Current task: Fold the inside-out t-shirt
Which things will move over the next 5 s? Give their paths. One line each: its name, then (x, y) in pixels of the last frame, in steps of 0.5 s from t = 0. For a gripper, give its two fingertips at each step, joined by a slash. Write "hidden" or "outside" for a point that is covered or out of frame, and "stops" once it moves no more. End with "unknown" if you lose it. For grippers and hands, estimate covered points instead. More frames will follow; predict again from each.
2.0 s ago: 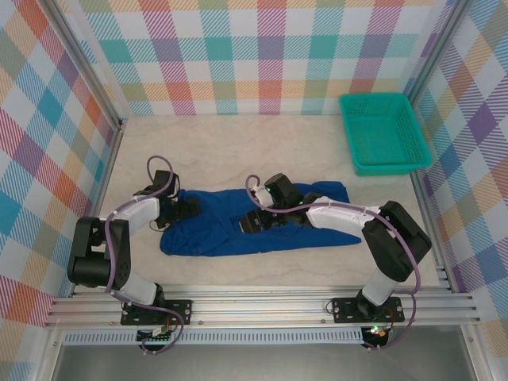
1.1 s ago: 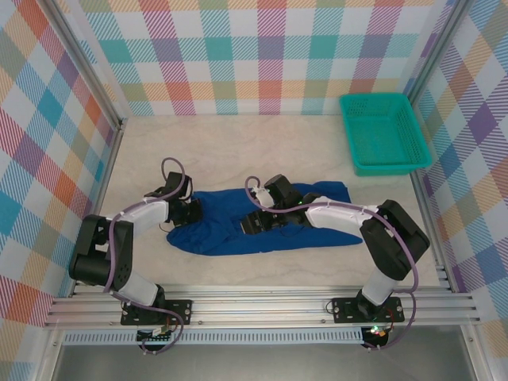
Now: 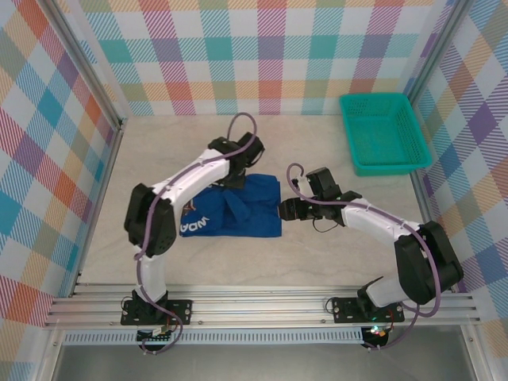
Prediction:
blue t-shirt: (233, 207) (236, 208) (243, 209) (247, 210) (248, 210) (248, 210) (248, 210) (248, 210) (252, 210) stops
robot's left gripper: (222, 182)/(223, 182) (230, 187)/(231, 188) (240, 187)/(241, 187) (256, 198)/(268, 200) (240, 188)/(261, 189) (226, 211)/(245, 207) (268, 218)/(285, 219) (269, 214)/(287, 219) (263, 222)/(281, 226) (248, 201)/(268, 205) (219, 201)/(238, 198)
robot's right gripper: (281, 211)/(294, 210) (282, 213)/(296, 212) (283, 214)/(296, 213) (292, 216)/(307, 216) (291, 208)/(307, 207) (255, 185)/(275, 180) (283, 182)/(303, 179) (284, 185)/(303, 186) (287, 184)/(302, 186) (296, 186)/(311, 188) (280, 225)/(289, 227)

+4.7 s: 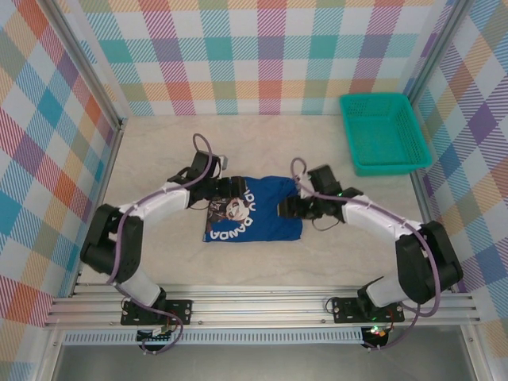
blue t-shirt: (254, 210) (254, 209) (261, 219) (261, 219) (261, 219) (258, 220) (255, 220) (249, 221) stops
robot's left gripper: (223, 190)/(243, 188) (218, 214)/(237, 211) (233, 211)/(252, 212) (226, 198)/(238, 197) (230, 210)/(232, 210) (223, 209)/(225, 209) (225, 221)/(228, 220) (217, 220)/(219, 220) (211, 187)/(230, 184) (224, 179)/(240, 175) (232, 184)/(242, 181)
robot's right gripper: (280, 210)/(292, 211) (285, 208)/(294, 210) (284, 176)/(298, 176) (291, 182)/(301, 183) (298, 181)/(300, 181) (300, 180)/(303, 180) (298, 183)/(304, 184) (295, 185)/(303, 185) (281, 186)/(297, 189) (280, 185)/(294, 189) (269, 189)/(279, 192)

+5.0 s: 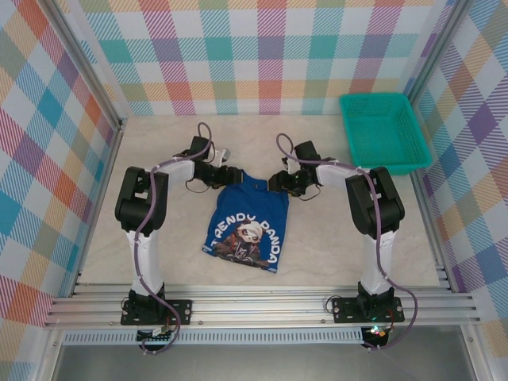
blue t-shirt: (249, 221) (248, 220) (258, 158) (251, 163) (256, 196) (254, 185) (261, 191) (267, 190) (274, 184) (279, 195) (283, 217)
robot's left gripper: (232, 184)/(242, 181) (237, 183)/(238, 183) (231, 129)/(232, 128) (234, 156)/(235, 156) (240, 201)/(241, 201) (226, 156)/(227, 156) (227, 163)/(227, 163) (236, 154)/(237, 154) (250, 125)/(250, 126) (265, 193)/(267, 194) (263, 196)/(264, 197)
robot's right gripper: (269, 189)/(279, 192) (271, 186)/(273, 187) (270, 121)/(271, 121) (276, 162)/(276, 162) (280, 193)/(280, 192) (285, 155)/(286, 154) (290, 169)/(291, 168) (291, 155)/(292, 155) (287, 141)/(289, 140) (298, 205)/(299, 205) (303, 211)/(304, 211)

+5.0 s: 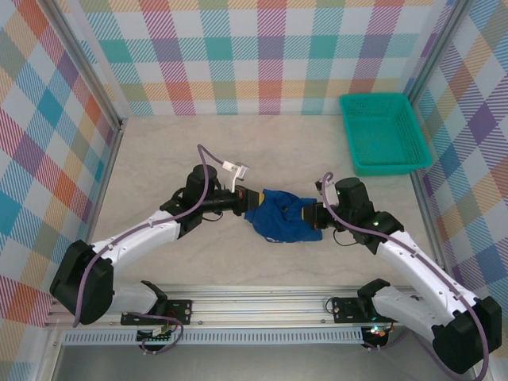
blue t-shirt: (283, 217) (284, 218) (284, 218) (284, 218) (284, 219) (280, 210) (276, 201) (273, 194) stops
robot's left gripper: (263, 196)/(264, 197) (258, 195)/(259, 195) (243, 189)/(253, 187) (259, 203)/(272, 200) (270, 196)/(276, 195) (253, 141)/(253, 141) (227, 143)/(227, 144) (246, 171)/(246, 171) (248, 159)/(248, 159) (222, 179)/(237, 176) (255, 189)/(264, 187)
robot's right gripper: (303, 211)/(304, 211) (303, 209)/(304, 209) (306, 208)/(307, 208) (306, 209)/(307, 208) (306, 208)/(307, 208) (310, 156)/(311, 156) (304, 157)/(305, 156) (304, 177)/(306, 176) (293, 158)/(295, 157) (286, 174)/(299, 172) (282, 187)/(290, 188)

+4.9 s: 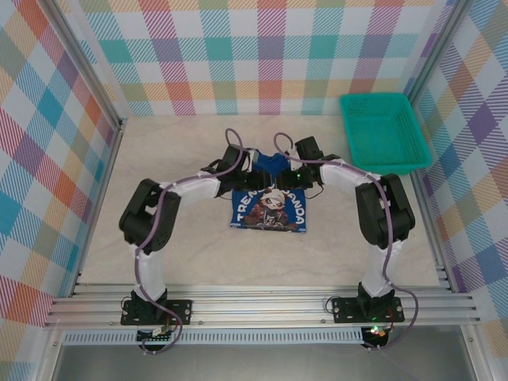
blue t-shirt: (269, 193) (265, 204) (264, 207) (264, 207) (264, 207) (261, 179) (258, 151) (263, 214) stops
robot's left gripper: (258, 182)/(268, 181) (239, 205)/(251, 203) (221, 168)/(237, 162) (234, 174)/(247, 170) (241, 176)/(244, 175) (240, 132)/(241, 132) (236, 132)/(236, 132) (242, 203)/(243, 203) (236, 208)/(237, 208) (219, 218)/(229, 215) (240, 206)/(252, 205)
robot's right gripper: (279, 184)/(287, 184) (285, 202)/(293, 203) (290, 168)/(305, 170) (284, 176)/(296, 179) (282, 178)/(285, 179) (279, 138)/(280, 138) (281, 145)/(281, 145) (286, 209)/(286, 209) (285, 199)/(285, 199) (281, 196)/(290, 196) (275, 193)/(284, 192)

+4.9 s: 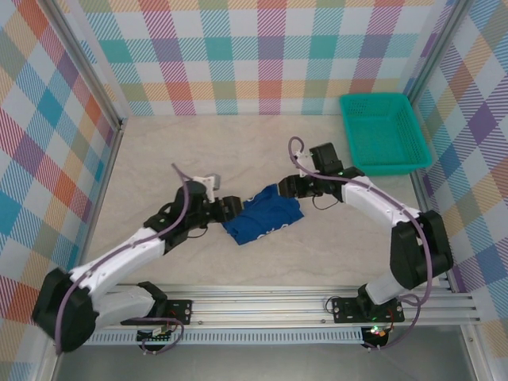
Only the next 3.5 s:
blue t-shirt: (263, 214) (265, 218) (266, 219) (259, 206) (212, 171) (174, 151) (167, 150) (167, 150)
robot's left gripper: (228, 205)/(241, 203) (246, 232)/(256, 231) (227, 232)/(245, 227) (238, 223)/(244, 221) (185, 166)/(186, 166) (128, 143)/(142, 145) (139, 163)/(167, 155) (150, 199)/(176, 192)
robot's right gripper: (280, 189)/(290, 188) (279, 209)/(286, 210) (281, 201)/(289, 201) (282, 203)/(291, 203) (282, 192)/(292, 192) (283, 191)/(293, 190) (313, 176)/(342, 173) (332, 187)/(359, 185)

